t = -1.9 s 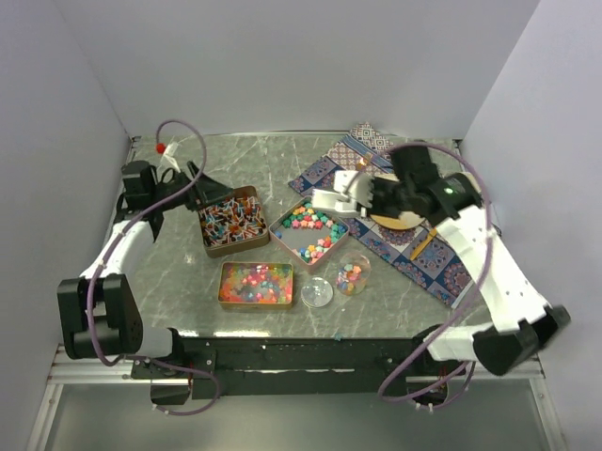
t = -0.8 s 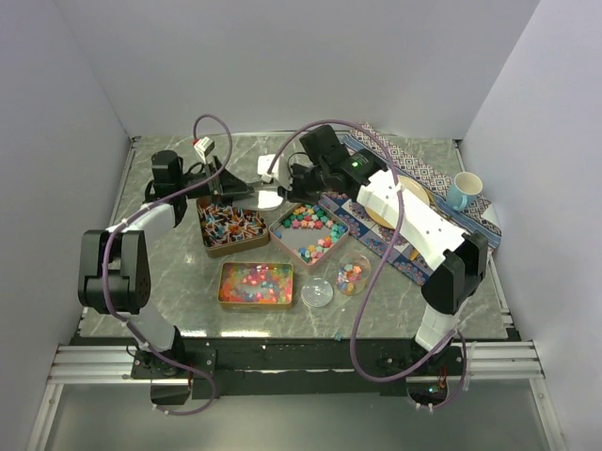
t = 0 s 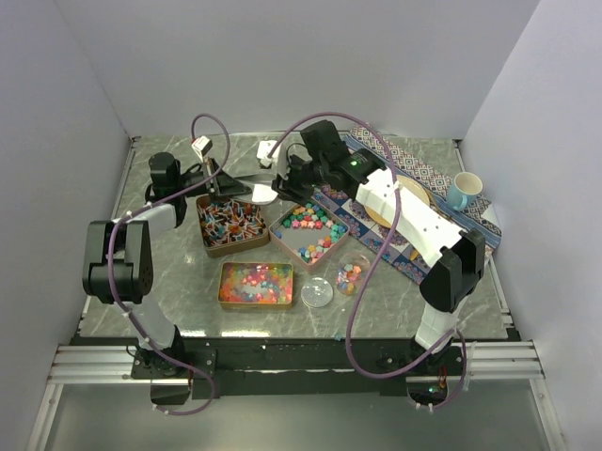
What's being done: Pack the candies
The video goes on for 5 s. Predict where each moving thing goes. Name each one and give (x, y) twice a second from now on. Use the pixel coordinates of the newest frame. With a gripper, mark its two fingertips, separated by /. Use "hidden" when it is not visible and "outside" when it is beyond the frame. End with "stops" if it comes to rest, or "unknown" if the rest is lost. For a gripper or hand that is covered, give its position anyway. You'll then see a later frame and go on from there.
metal scoop: (261, 190) (263, 193) (265, 194) (293, 197) (320, 207) (337, 222) (331, 223) (322, 219) (311, 225) (305, 225) (298, 226)
pink tin of star candies: (309, 233) (309, 233) (309, 233) (309, 233) (309, 233) (309, 233) (309, 233) (309, 233) (308, 232) (304, 231) (298, 230)
robot's left gripper: (251, 190)/(251, 190) (253, 193)/(253, 193) (253, 194)/(253, 194) (246, 191)/(251, 184) (201, 188)/(215, 180) (194, 196)/(208, 187) (193, 199)/(207, 189) (194, 199)/(208, 189) (194, 204)/(208, 194) stops
robot's right gripper: (279, 199)/(282, 184) (284, 206)/(286, 193) (291, 208)/(293, 200) (301, 201)/(303, 196) (351, 199)/(352, 193) (363, 220)/(364, 215) (356, 224)/(357, 219) (349, 221)/(350, 216) (347, 228)/(347, 223) (339, 225)/(338, 220) (332, 225)/(331, 219)

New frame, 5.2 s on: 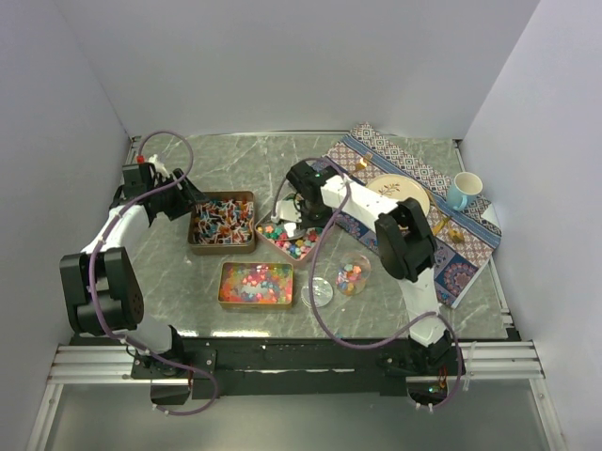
metal scoop: (294, 226) (291, 225) (298, 224) (296, 223) (292, 225) (288, 226) (291, 221) (300, 205) (334, 215) (376, 235) (383, 256)
robot's left gripper: (193, 208)/(207, 198) (192, 207)/(207, 198) (190, 205)/(205, 198) (188, 202)/(204, 196) (189, 202)/(204, 195) (189, 203)/(205, 197) (189, 203)/(205, 197) (187, 201)/(204, 195) (182, 201)/(198, 196) (175, 203)/(192, 199) (173, 205)/(191, 201)
robot's right gripper: (325, 227)/(324, 222) (322, 231)/(321, 226) (323, 226)/(323, 221) (322, 228)/(322, 223) (314, 236)/(315, 231) (314, 236)/(314, 232) (316, 232)/(316, 227) (317, 213)/(319, 208) (356, 212)/(358, 207) (399, 245)/(401, 239) (407, 267)/(408, 261)

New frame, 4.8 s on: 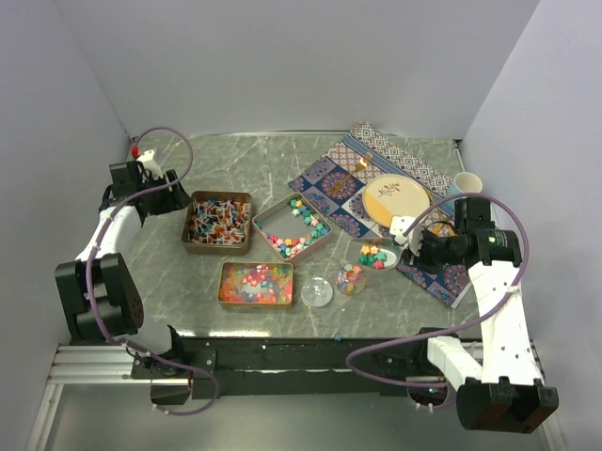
metal scoop: (381, 255) (387, 260) (381, 257) (386, 258) (375, 228) (295, 188) (271, 180) (262, 181) stops
robot's left gripper: (173, 204)/(191, 200) (173, 205)/(191, 200) (175, 205)/(192, 200) (175, 204)/(192, 199) (175, 201)/(192, 194) (203, 173)/(210, 165) (239, 183)/(242, 177) (249, 179)/(249, 179) (249, 180)/(249, 180) (249, 179)/(249, 179) (227, 163)/(235, 157)
robot's right gripper: (404, 262)/(406, 256) (413, 263)/(413, 257) (408, 256)/(408, 249) (412, 257)/(412, 250) (406, 221)/(406, 215) (318, 187)/(319, 181) (294, 184)/(295, 179) (283, 188)/(284, 182) (285, 198)/(288, 184) (290, 193)/(291, 187) (290, 186)/(291, 180)

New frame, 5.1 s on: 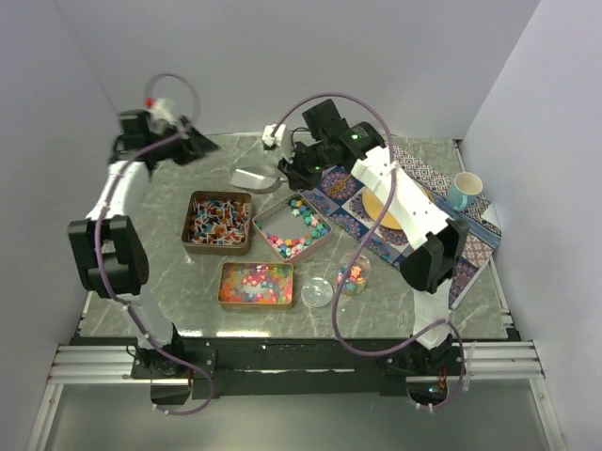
metal scoop: (262, 179) (245, 205) (246, 202) (252, 200) (260, 203) (256, 206) (255, 210) (253, 212) (245, 214) (241, 214) (239, 216)
tin of lollipops: (217, 223) (217, 223) (217, 223) (233, 222) stops
pink tin of star candies: (293, 228) (293, 228) (293, 228) (306, 229) (309, 231) stops
robot's left gripper: (205, 154)/(217, 147) (168, 219)/(178, 212) (179, 228)/(184, 224) (199, 225)/(205, 223) (198, 225)/(206, 221) (195, 218)/(204, 214) (197, 223)/(207, 217) (201, 244)/(210, 235) (208, 242)/(214, 234) (211, 239)/(216, 232) (178, 184)/(180, 182)
robot's right gripper: (289, 188)/(290, 182) (272, 205)/(272, 199) (275, 196)/(274, 191) (280, 186)/(277, 181) (285, 177)/(280, 173) (273, 181)/(268, 178) (276, 190)/(271, 187) (276, 199)/(271, 196) (275, 213)/(272, 209) (277, 220)/(275, 215) (277, 223)/(275, 218)

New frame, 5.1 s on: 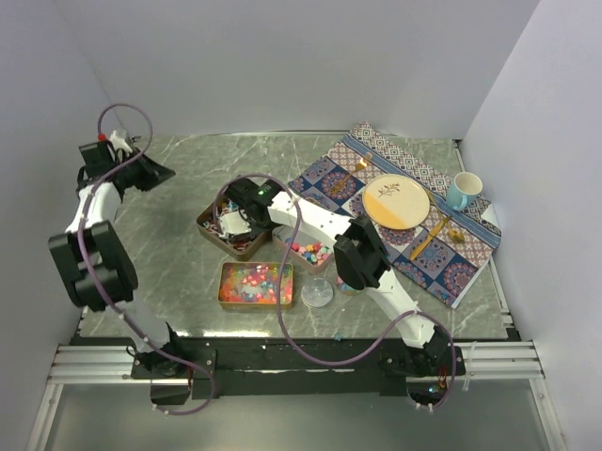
metal scoop: (239, 216) (236, 218) (233, 220) (231, 223) (228, 229) (229, 231) (236, 228) (238, 228) (239, 231) (244, 206) (317, 189)
tin of lollipops: (236, 222) (234, 223) (232, 224) (231, 226) (230, 230) (233, 233) (239, 231) (242, 231) stops
robot's left gripper: (175, 174)/(175, 173) (209, 208)/(209, 208) (208, 210)/(209, 209) (205, 208)/(205, 208) (210, 210)/(210, 210) (211, 211)/(211, 210) (202, 196)/(203, 193) (194, 199)/(196, 196) (191, 198)/(193, 195) (189, 197)/(191, 194) (186, 192)/(188, 188)
robot's right gripper: (277, 223)/(275, 218) (279, 221)/(277, 215) (279, 216)/(276, 211) (271, 214)/(268, 210) (261, 213)/(257, 209) (266, 221)/(263, 217) (272, 224)/(270, 219) (275, 223)/(273, 218) (281, 218)/(279, 213) (284, 201)/(283, 195) (361, 191)/(362, 185)

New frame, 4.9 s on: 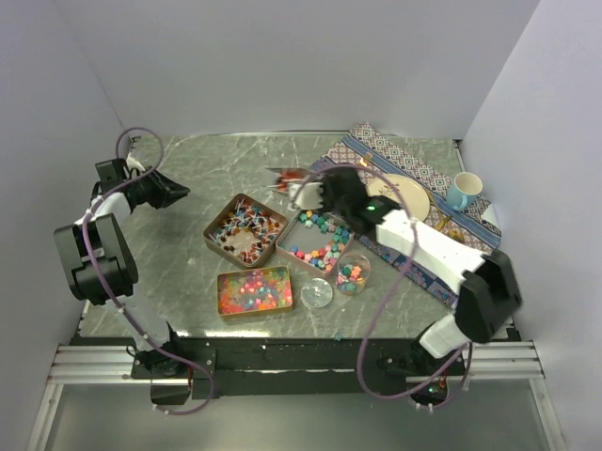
metal scoop: (297, 182) (349, 211) (382, 241) (390, 252) (392, 250) (393, 248) (389, 250) (383, 253) (381, 254) (387, 255) (388, 254)
robot's right gripper: (338, 186)/(338, 180) (394, 214)/(395, 208) (427, 239)/(427, 233) (435, 240)/(433, 234) (438, 238)/(436, 232) (439, 235)/(437, 229) (434, 235)/(431, 229) (428, 233)/(424, 228) (429, 233)/(426, 227) (434, 235)/(430, 230) (436, 232)/(433, 227)

